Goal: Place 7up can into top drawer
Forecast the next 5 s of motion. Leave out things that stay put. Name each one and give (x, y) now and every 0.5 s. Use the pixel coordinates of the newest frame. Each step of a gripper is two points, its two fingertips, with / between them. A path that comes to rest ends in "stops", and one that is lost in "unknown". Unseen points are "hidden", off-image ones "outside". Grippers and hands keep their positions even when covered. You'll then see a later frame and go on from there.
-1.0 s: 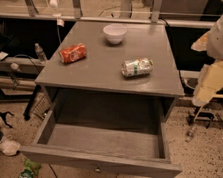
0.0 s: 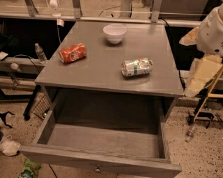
silver and green 7up can: (137, 67) (137, 67) (137, 67) (137, 67) (137, 67) (139, 66) (144, 61) (148, 61) (153, 70) (155, 74) (162, 89)
robot gripper: (189, 95)/(180, 43) (171, 85)/(157, 41) (152, 80)/(135, 41) (143, 82)/(127, 47) (141, 82)/(128, 53) (143, 80)/(133, 55) (148, 73)/(140, 52) (153, 71)/(146, 52) (158, 82)/(150, 60) (160, 86)/(152, 64) (166, 102)/(158, 79)

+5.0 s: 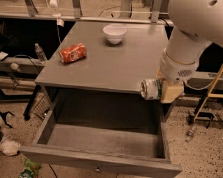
silver and green 7up can: (162, 89) (155, 110) (143, 127) (135, 132) (130, 135) (127, 133) (125, 132) (124, 133) (124, 133) (123, 137) (118, 143)
robot gripper: (166, 102)/(158, 79) (159, 124)/(152, 100) (147, 139)/(141, 117) (138, 145)/(133, 123) (132, 148)/(129, 126) (129, 145)/(127, 124) (128, 143)/(124, 123) (126, 144)/(123, 125) (126, 144)/(123, 125) (127, 149)/(123, 123) (129, 154)/(123, 119)

